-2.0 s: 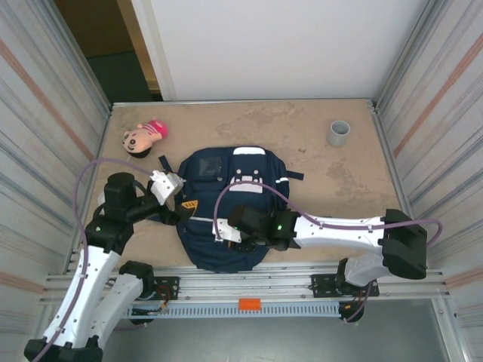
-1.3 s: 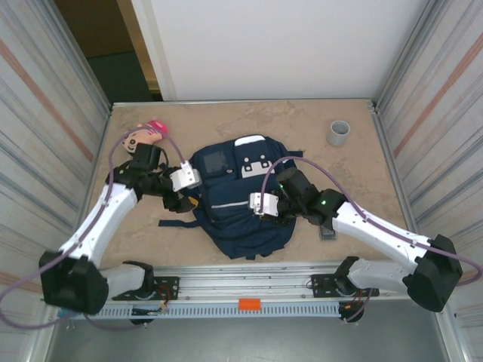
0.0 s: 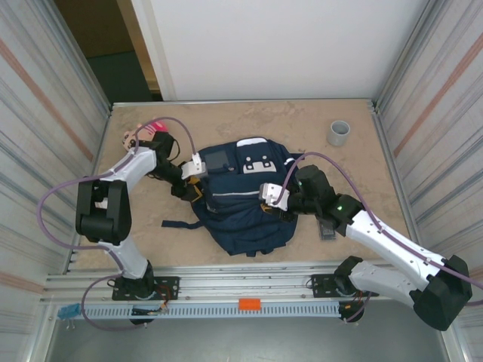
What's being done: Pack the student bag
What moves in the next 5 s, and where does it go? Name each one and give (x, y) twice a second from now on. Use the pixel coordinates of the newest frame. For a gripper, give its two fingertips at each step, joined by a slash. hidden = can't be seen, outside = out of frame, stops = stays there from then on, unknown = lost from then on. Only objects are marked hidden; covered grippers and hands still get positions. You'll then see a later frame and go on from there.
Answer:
navy blue backpack: (245, 195) (245, 193) (247, 193) (250, 192) (253, 192) stops
robot's left gripper: (202, 184)/(202, 196) (203, 191)/(203, 192) (205, 191)/(205, 191) (194, 192)/(198, 199) (196, 186)/(204, 201) (208, 179)/(213, 193) (214, 188)/(214, 188) (216, 196)/(216, 196) (213, 198)/(213, 198) (213, 200)/(213, 200) (217, 205)/(217, 205)
robot's right gripper: (262, 204)/(262, 203) (262, 197)/(262, 196) (260, 192)/(260, 191) (264, 196)/(265, 195) (271, 198)/(271, 197) (270, 199)/(270, 199) (271, 197)/(271, 196) (272, 194)/(272, 193) (259, 212)/(267, 192) (235, 227)/(241, 207) (235, 204)/(236, 203)

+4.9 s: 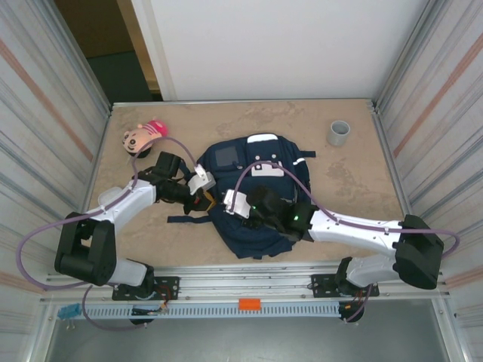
navy blue backpack: (255, 194) (256, 195) (260, 198) (261, 198) (258, 201) (250, 198) (246, 198) (247, 196) (244, 193) stops
robot's left gripper: (216, 204)/(216, 204) (231, 217)/(230, 219) (208, 187)/(212, 209) (227, 186)/(227, 215) (223, 205)/(223, 206) (221, 209)/(221, 210) (223, 207)/(224, 208) (227, 208)/(228, 209) stops
robot's right gripper: (235, 205)/(236, 204) (237, 205)/(237, 204) (254, 213)/(254, 212) (258, 212)/(258, 211) (258, 207)/(258, 206) (266, 197)/(276, 185) (259, 222)/(271, 219) (243, 211)/(257, 211) (241, 204)/(253, 204) (242, 203)/(254, 204) (250, 206)/(251, 206)

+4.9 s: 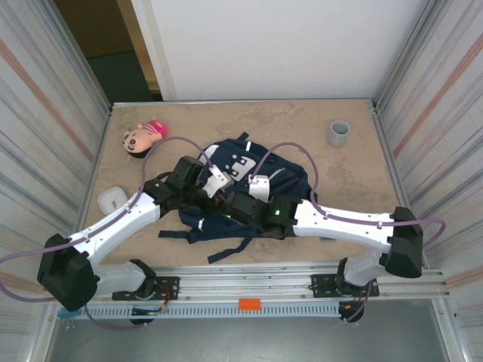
navy blue backpack: (244, 193) (237, 191) (234, 191) (231, 192) (225, 190) (220, 187) (218, 186) (211, 186) (217, 183) stops
robot's left gripper: (229, 206)/(229, 207) (224, 203)/(224, 203) (207, 196)/(215, 203) (189, 217)/(203, 211) (182, 193)/(193, 182) (186, 210)/(193, 197) (201, 214)/(202, 212) (182, 203)/(183, 202) (175, 189)/(182, 184) (185, 181)/(197, 193) (209, 203)/(210, 221)
robot's right gripper: (248, 206)/(249, 206) (257, 205)/(257, 205) (262, 216)/(262, 216) (256, 220)/(256, 220) (231, 229)/(231, 229) (216, 224)/(216, 224) (214, 224)/(214, 224) (238, 214)/(238, 214) (223, 224)/(223, 224) (225, 221)/(225, 221) (225, 220)/(225, 220)

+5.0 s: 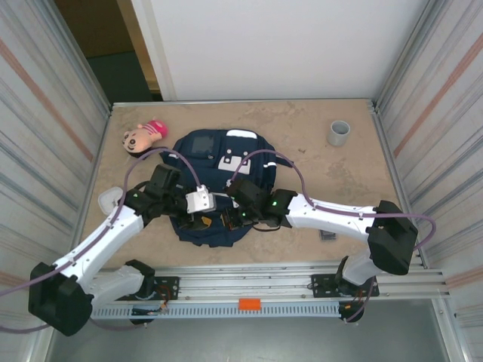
navy blue backpack: (220, 186) (220, 186) (220, 186) (221, 187) (221, 188) (221, 189) (226, 197) (226, 197) (226, 198) (226, 201) (227, 204)
robot's left gripper: (209, 203)/(210, 221) (210, 211)/(210, 211) (210, 211)/(210, 211) (209, 208)/(209, 208) (210, 200)/(212, 219) (232, 206)/(233, 214) (230, 210)/(230, 212) (228, 213)/(228, 215) (225, 223)/(225, 224) (224, 211)/(225, 233) (206, 212)/(205, 234)
robot's right gripper: (225, 220)/(225, 220) (227, 219)/(227, 219) (226, 221)/(230, 220) (246, 215)/(246, 215) (256, 215)/(256, 215) (255, 212)/(255, 212) (270, 194)/(270, 194) (272, 186)/(272, 186) (295, 171)/(295, 171) (281, 172)/(290, 173) (290, 184)/(308, 180)

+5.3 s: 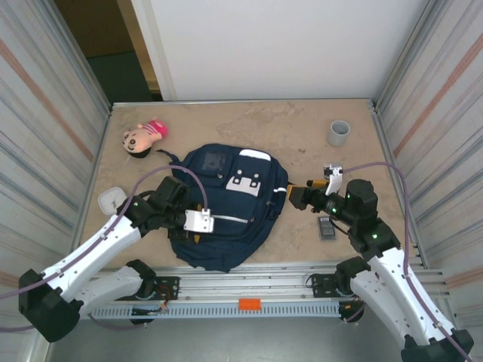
navy blue backpack: (227, 206) (230, 202) (231, 198) (229, 193) (223, 198) (223, 201) stops
robot's left gripper: (201, 215)/(198, 236) (208, 218)/(208, 219) (217, 207)/(217, 207) (215, 202)/(215, 202) (204, 203)/(204, 204) stops
robot's right gripper: (289, 187)/(306, 183) (274, 197)/(288, 191) (238, 228)/(253, 219) (235, 219)/(251, 215) (258, 210)/(274, 196) (257, 195)/(267, 185) (254, 199)/(259, 192) (253, 199)/(258, 191) (251, 202)/(255, 195) (252, 209)/(256, 203) (254, 204)/(256, 202)

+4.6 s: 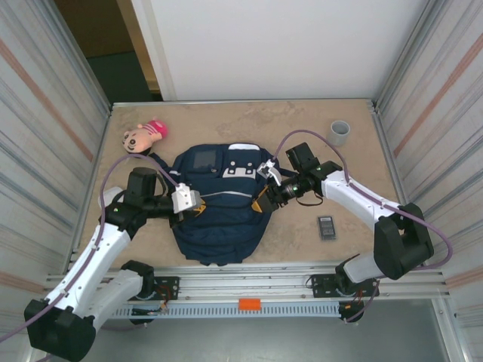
navy blue backpack: (223, 201) (223, 201) (223, 201) (223, 201) (223, 201) (223, 201) (223, 202) (226, 202) (228, 202) (231, 201) (233, 201)
robot's left gripper: (205, 206)/(205, 206) (205, 205)/(205, 205) (205, 205)/(205, 205) (205, 205)/(205, 205) (205, 204)/(205, 205) (205, 204)/(205, 205) (205, 204)/(205, 204) (205, 201)/(205, 202) (219, 204)/(219, 204) (227, 200)/(227, 201) (223, 202)/(223, 202)
robot's right gripper: (253, 208)/(255, 203) (255, 204)/(257, 201) (254, 205)/(257, 200) (249, 207)/(253, 200) (254, 204)/(256, 202) (253, 206)/(257, 202) (256, 208)/(258, 207) (255, 212)/(255, 212) (236, 212)/(236, 212) (230, 211)/(235, 208) (247, 205)/(257, 189)

